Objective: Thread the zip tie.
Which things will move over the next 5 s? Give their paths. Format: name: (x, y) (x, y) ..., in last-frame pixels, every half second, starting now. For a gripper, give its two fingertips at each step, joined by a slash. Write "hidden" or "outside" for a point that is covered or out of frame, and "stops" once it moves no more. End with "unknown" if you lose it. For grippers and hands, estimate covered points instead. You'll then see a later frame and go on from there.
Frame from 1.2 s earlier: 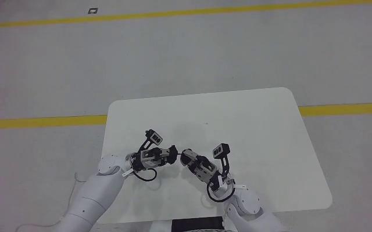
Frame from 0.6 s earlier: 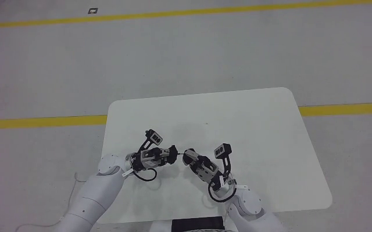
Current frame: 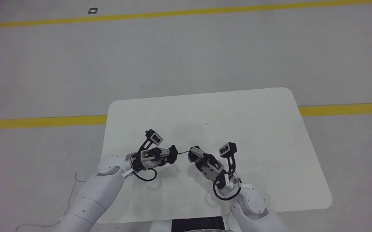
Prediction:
robot's right gripper: (191, 147)/(190, 148) (194, 146)/(194, 146) (196, 145)/(196, 145) (198, 145)/(197, 145) (199, 144)/(199, 144) (201, 144)/(200, 144) (204, 143)/(204, 143) (207, 143)/(206, 143) (217, 138)/(201, 150) (238, 130)/(217, 142) (247, 129)/(227, 139)

